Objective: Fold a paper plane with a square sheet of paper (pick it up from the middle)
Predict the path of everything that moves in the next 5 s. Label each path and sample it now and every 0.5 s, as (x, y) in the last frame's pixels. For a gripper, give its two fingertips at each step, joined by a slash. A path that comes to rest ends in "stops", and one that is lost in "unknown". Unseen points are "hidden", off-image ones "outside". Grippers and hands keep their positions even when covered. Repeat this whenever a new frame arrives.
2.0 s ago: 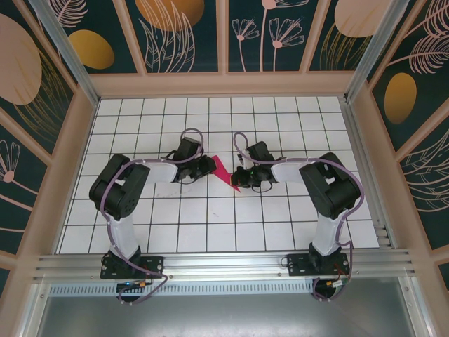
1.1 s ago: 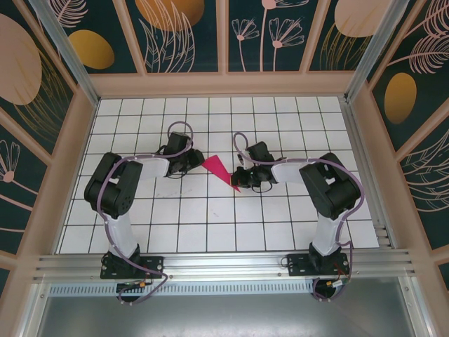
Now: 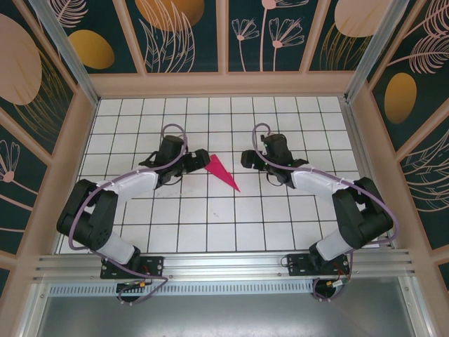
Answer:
pink folded paper plane: (219, 171) (219, 171) (219, 171) (219, 171) (222, 169) (235, 152) (233, 158) (231, 164) (229, 167) stops
robot's left gripper: (188, 165)/(206, 158) (204, 162)/(227, 160) (201, 171)/(217, 170) (210, 174)/(215, 172) (216, 165)/(216, 165) (226, 151)/(227, 151) (228, 162)/(228, 162) (223, 165)/(223, 164) (218, 167)/(220, 166) stops
robot's right gripper: (245, 157)/(263, 158) (262, 155)/(280, 161) (262, 155)/(280, 161) (261, 157)/(280, 163) (261, 157)/(279, 163) (260, 148)/(277, 153) (251, 161)/(264, 164) (235, 168)/(246, 169) (229, 170)/(240, 171) (228, 175)/(240, 176) (227, 175)/(235, 175)

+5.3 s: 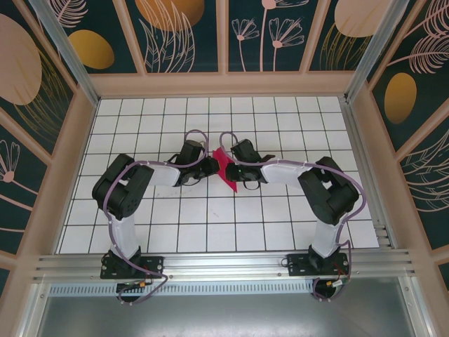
pink folded paper plane: (225, 167) (226, 164) (227, 160) (228, 157) (228, 156) stops
robot's left gripper: (214, 167)/(217, 166) (211, 167)/(215, 166) (187, 165)/(195, 160) (177, 168)/(189, 161) (177, 169)/(189, 161) (173, 167)/(187, 159) (166, 162)/(183, 152) (127, 157)/(150, 145) (103, 171)/(126, 157) (113, 159)/(138, 152) (116, 156)/(141, 150)
robot's right gripper: (229, 174)/(233, 174) (227, 174)/(230, 174) (232, 165)/(232, 165) (231, 162)/(232, 162) (230, 163)/(234, 163) (225, 151)/(235, 151) (245, 136)/(263, 139) (293, 129)/(317, 138) (317, 153)/(339, 164) (309, 148)/(333, 155) (307, 150)/(330, 155)

